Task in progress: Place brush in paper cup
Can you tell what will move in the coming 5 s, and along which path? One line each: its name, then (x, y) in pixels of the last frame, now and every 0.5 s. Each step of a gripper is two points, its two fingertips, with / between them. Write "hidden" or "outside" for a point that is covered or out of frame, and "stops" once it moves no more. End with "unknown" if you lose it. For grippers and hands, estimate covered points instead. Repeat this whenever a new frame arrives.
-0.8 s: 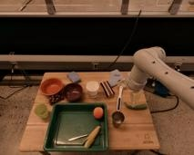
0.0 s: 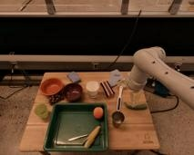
robot's right gripper: (131, 106)/(118, 88) (131, 106)/(118, 88) (131, 106)/(118, 88) (132, 106)/(118, 88) (131, 101)/(119, 86) (130, 99)/(116, 86) (127, 101)/(113, 89) (127, 101)/(114, 89) (127, 99)/(114, 88) (126, 96)/(112, 86) (127, 94)/(114, 84)

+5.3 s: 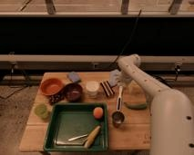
white brush with black grip: (120, 97) (118, 97) (116, 95) (116, 89) (116, 82) (115, 76) (110, 74) (108, 76) (105, 79) (105, 79) (105, 84)
white paper cup: (92, 89) (92, 89) (92, 89) (92, 89) (92, 89) (92, 89) (92, 89) (94, 89) (98, 88) (97, 87) (97, 91)
robot's right gripper: (128, 93)/(115, 83) (124, 91)/(119, 87) (121, 87)/(121, 87) (123, 80)/(122, 79) (125, 71)/(124, 71) (123, 66)/(122, 65) (119, 64)/(118, 63) (115, 67)/(115, 66) (112, 70)/(112, 69) stops

